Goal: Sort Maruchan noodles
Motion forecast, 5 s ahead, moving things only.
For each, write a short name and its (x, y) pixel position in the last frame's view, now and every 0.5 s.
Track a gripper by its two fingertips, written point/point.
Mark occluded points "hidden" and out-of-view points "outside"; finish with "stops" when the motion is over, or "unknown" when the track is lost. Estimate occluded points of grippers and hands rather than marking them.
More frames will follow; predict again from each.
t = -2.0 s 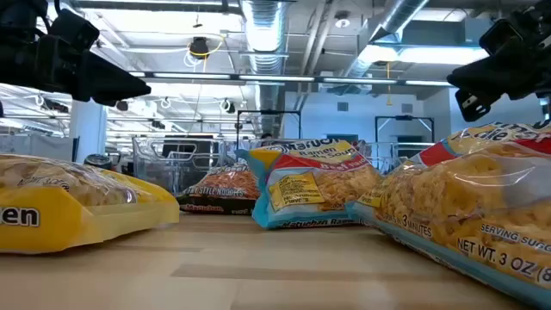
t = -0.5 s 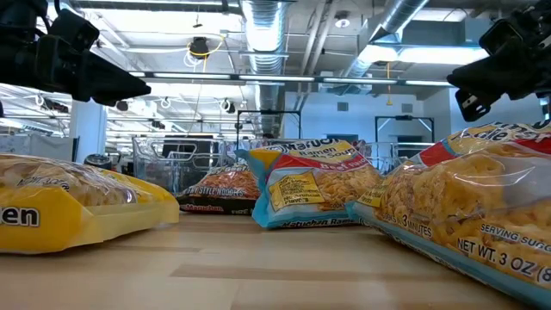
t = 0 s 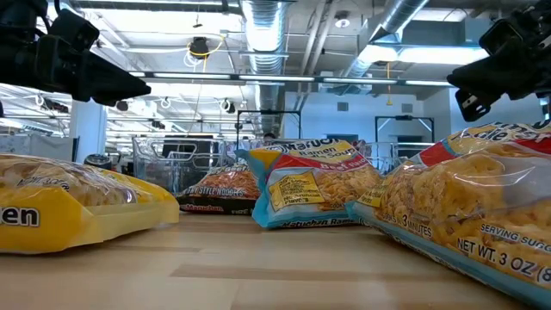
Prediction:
robot's left gripper: (150, 90)/(145, 87) (150, 90)/(145, 87) (151, 95)/(149, 84) (152, 93)/(152, 79) (151, 50)/(149, 34) (150, 3)/outside outside outside outside (88, 44)/(90, 21) (51, 82)/(52, 67)
robot's right gripper: (454, 73)/(448, 79) (454, 73)/(448, 79) (454, 73)/(448, 79) (454, 71)/(447, 79) (452, 59)/(446, 68) outside/(452, 5) outside outside/(446, 1) outside (445, 4)/(440, 13) (444, 7)/(439, 16)

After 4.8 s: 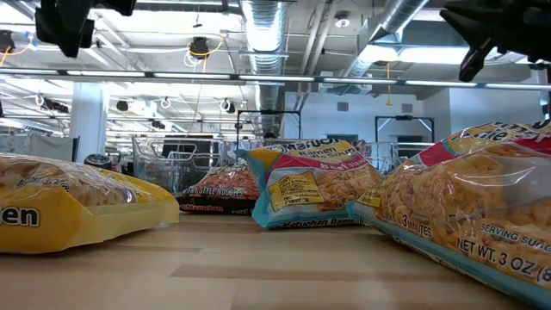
black and orange noodle packet: hidden hidden hidden hidden hidden hidden hidden (61, 136) (107, 106) (158, 91) (184, 96)
robot's left gripper: (73, 56)/(75, 35) (9, 119)/(8, 106) (4, 143)/(6, 129) outside outside outside (21, 148)/(21, 148) (59, 121)/(59, 121) (112, 84)/(112, 84) (164, 72)/(164, 72) (182, 84)/(182, 84)

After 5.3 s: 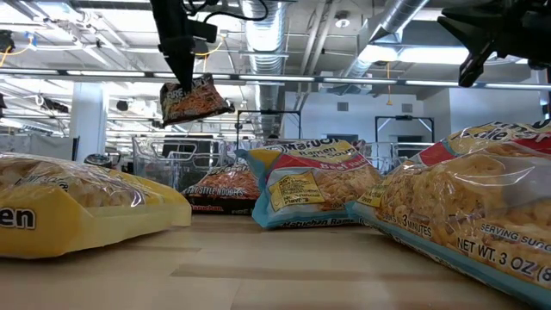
black and orange noodle packet: (193, 101) (201, 116) (203, 133) (201, 149) (198, 162) (197, 173) (198, 178) stops
robot's left gripper: (189, 89)/(189, 89) (198, 101)/(198, 101) (198, 126)/(198, 126) (200, 137)/(200, 137) (200, 148)/(200, 148) (196, 157)/(196, 158) (199, 159)/(198, 160) (198, 158)/(196, 161) (198, 131)/(199, 131) (221, 80)/(223, 78) (222, 52)/(225, 49)
robot's right gripper: (442, 11)/(437, 20) (442, 11)/(437, 20) (443, 9)/(438, 18) (443, 8)/(438, 17) (443, 9)/(438, 17) (443, 8)/(438, 17) (443, 8)/(438, 17) (442, 9)/(437, 18) outside outside outside

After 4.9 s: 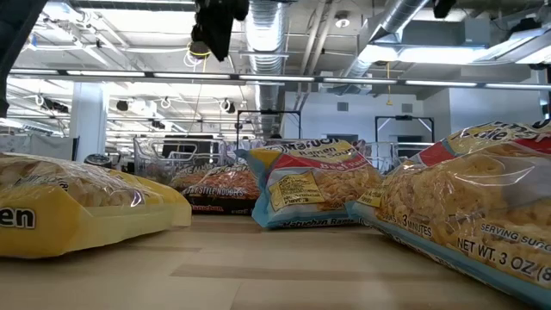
blue and red beef ramen packet: (313, 183) (313, 183) (313, 183) (313, 183) (313, 183) (313, 184) (313, 164) (313, 131) (313, 97) (333, 98) (358, 108)
robot's left gripper: (222, 59)/(225, 56) (212, 21)/(215, 16) outside (188, 2)/outside (165, 40)/(167, 36) (164, 49)/(166, 44) stops
robot's right gripper: outside outside outside/(322, 9) (301, 14)/(294, 43) (301, 72)/(292, 100) (310, 138)/(301, 160) (322, 160)/(317, 172) (322, 151)/(322, 152) (315, 74)/(315, 74) (341, 74)/(341, 74) (363, 98)/(363, 98)

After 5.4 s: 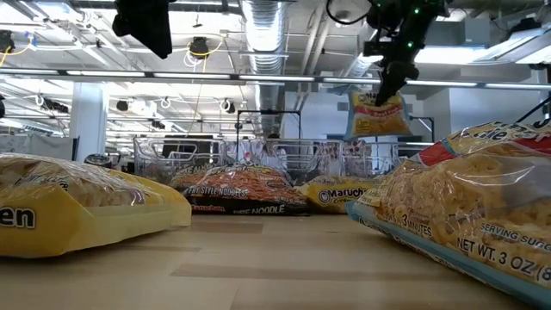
blue and red beef ramen packet: (378, 115) (375, 133) (373, 151) (371, 163) (371, 167) (371, 169) (372, 171) stops
robot's left gripper: (167, 57)/(171, 53) (168, 62)/(172, 59) (167, 63)/(171, 61) (167, 63)/(171, 61) (167, 63)/(171, 60) (167, 63)/(171, 60) (167, 63)/(171, 59) (164, 65)/(168, 61) (158, 56)/(163, 43) (147, 50)/(143, 32) (110, 55)/(92, 29)
robot's right gripper: (376, 105)/(376, 105) (375, 125)/(375, 125) (370, 143)/(370, 143) (369, 159)/(369, 159) (371, 164)/(371, 163) (374, 162)/(373, 159) (374, 160)/(372, 154) (363, 131)/(362, 127) (368, 96)/(369, 94) (361, 60)/(363, 63) (366, 23)/(366, 33)

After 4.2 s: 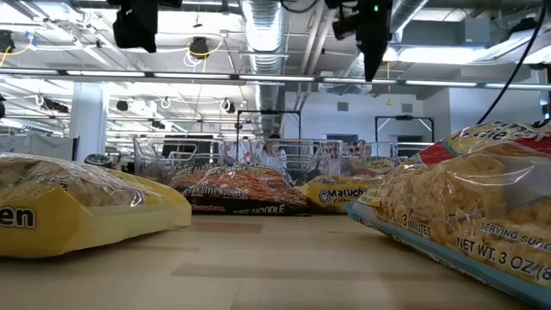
yellow creamy chicken ramen packet: (71, 205) (71, 205) (71, 205) (71, 204) (73, 200) (74, 196) (78, 194) (88, 201) (123, 195) (158, 189) (167, 185)
robot's left gripper: (155, 50)/(155, 34) (134, 50)/(124, 28) (110, 65)/(88, 36) (95, 121)/(67, 94) (107, 166)/(78, 141) (87, 213)/(60, 196) (103, 209)/(90, 198) (99, 191)/(99, 191) (153, 146)/(153, 146) (179, 152)/(179, 152) (166, 150)/(166, 150)
robot's right gripper: (367, 81)/(368, 81) (360, 45)/(362, 51) (372, 8)/(371, 21) outside outside outside outside outside outside outside outside

